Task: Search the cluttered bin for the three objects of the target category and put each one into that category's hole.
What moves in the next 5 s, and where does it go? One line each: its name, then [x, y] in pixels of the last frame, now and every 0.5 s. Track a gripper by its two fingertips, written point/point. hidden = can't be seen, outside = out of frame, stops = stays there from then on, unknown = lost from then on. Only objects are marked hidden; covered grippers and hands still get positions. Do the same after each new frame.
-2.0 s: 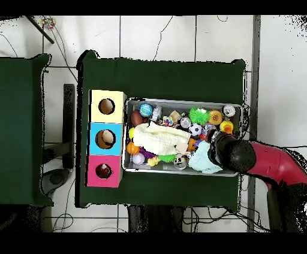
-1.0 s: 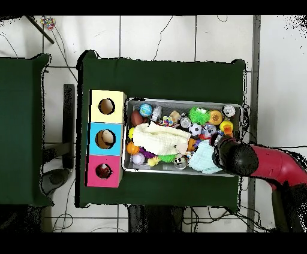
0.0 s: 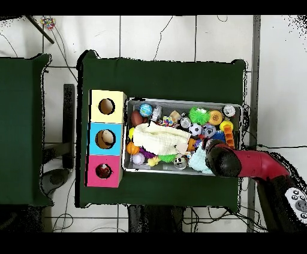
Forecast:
light blue cloth: [206, 157] [206, 157] [205, 157] [205, 158] [203, 159] [197, 159] [190, 159] [184, 159] [173, 160] [172, 160] [187, 162]
pink and blue spiky toy: [201, 141] [201, 141] [201, 141] [201, 141] [201, 141] [191, 143] [181, 144] [176, 144] hidden hidden [180, 140]
gripper: [209, 140]/[217, 142] [207, 141]/[216, 143] [205, 140]/[214, 141] [210, 142]/[210, 142] [203, 153]/[203, 153] [186, 157]/[186, 157] [173, 157]/[173, 157] [166, 156]/[166, 156] [151, 152]/[151, 152] [151, 152]/[151, 152] [164, 153]/[164, 153]

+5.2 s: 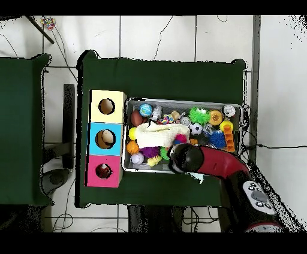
light blue cloth: [193, 162] [209, 162] [215, 163] [212, 165] [210, 166] stops
pink and blue spiky toy: [180, 140] [190, 142] [196, 142] [196, 142] [195, 142] [195, 141] [194, 142] [195, 142] stops
gripper: [178, 154]/[178, 155] [202, 157]/[202, 157] [205, 153]/[213, 156] [204, 144]/[212, 148] [208, 130]/[217, 134] [209, 129]/[219, 132] [206, 138]/[215, 139] [209, 140]/[218, 140] [220, 140]/[230, 141] [227, 141]/[237, 141] [217, 143]/[226, 144]

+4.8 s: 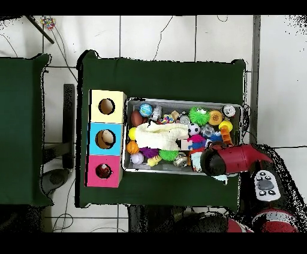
light blue cloth: [210, 165] [209, 164] [209, 163] [208, 160] [204, 158] [195, 156] [189, 154] [183, 152] [179, 150] [180, 151] [183, 154]
cream cloth: [162, 136] [162, 136] [162, 136] [162, 136] [161, 136] [159, 136] [157, 135] stops
small soccer ball: [194, 129] [193, 129] [193, 128] [193, 128] [193, 128] [189, 126] [184, 125] [178, 121] [173, 117] stops
blue spiky ball: [216, 139] [218, 138] [219, 137] [219, 136] [217, 136] [211, 133] [203, 130] [193, 130] [186, 130] [188, 131] [194, 136]
orange plastic compartment piece: [227, 139] [229, 139] [231, 139] [230, 139] [227, 141] [219, 142] [212, 141] [202, 139] [196, 138] [197, 139] [205, 144]
pink and blue spiky toy: [197, 142] [197, 141] [197, 141] [195, 141] [193, 141] [188, 139] [184, 139] [178, 140] [173, 140] [174, 141] [179, 142]
green spiky ball: [168, 154] [168, 154] [168, 154] [167, 154] [166, 153] [165, 153] [162, 155] [160, 156] stops
crushed silver can: [180, 160] [180, 160] [180, 160] [180, 160] [177, 161] [173, 161] [170, 161] stops
crushed dark can: [184, 119] [184, 119] [184, 119] [184, 119] [184, 119] [180, 115] [177, 114] [172, 113] stops
crushed blue and silver can: [208, 130] [207, 130] [207, 130] [206, 130] [206, 130] [201, 129] [196, 127] [188, 122] [184, 118] [185, 119] [187, 123]
multicolored rattle ball: [198, 166] [198, 166] [197, 166] [196, 165] [192, 165] [187, 165] [182, 165] stops
gripper: [219, 143]/[228, 144] [218, 142]/[227, 142] [222, 141]/[230, 142] [228, 141]/[229, 141] [221, 142]/[221, 142] [211, 141]/[211, 141] [203, 139]/[203, 139] [190, 137]/[190, 137] [185, 136]/[185, 136] [187, 138]/[187, 138] [195, 144]/[195, 144]

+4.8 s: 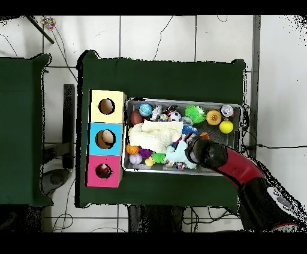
light blue cloth: [181, 153] [186, 155] [190, 156] [193, 157] [194, 156] [192, 154] stops
blue spiky ball: [190, 132] [199, 142] [207, 147] [214, 149] [215, 148] [212, 145] hidden hidden hidden hidden hidden
orange plastic compartment piece: [201, 141] [210, 148] [219, 152] hidden hidden hidden hidden [216, 155] [216, 155] [216, 155] hidden
pink and blue spiky toy: [177, 142] [182, 141] [187, 141] [187, 140] [188, 140] [187, 140] [187, 140] [187, 140] [187, 140] [187, 140] hidden
crushed blue and silver can: [186, 121] [189, 127] [190, 130] [190, 130] [190, 130] [190, 130] [190, 130] [190, 130] [190, 130] [190, 130] hidden
gripper: [191, 140]/[191, 140] [200, 151]/[200, 151] [209, 156]/[209, 156] [214, 155]/[221, 160] [213, 153]/[221, 158] [212, 151]/[220, 156] [213, 140]/[221, 145] [212, 122]/[221, 127] [205, 123]/[214, 128] [195, 127]/[204, 133] [187, 134]/[196, 139]

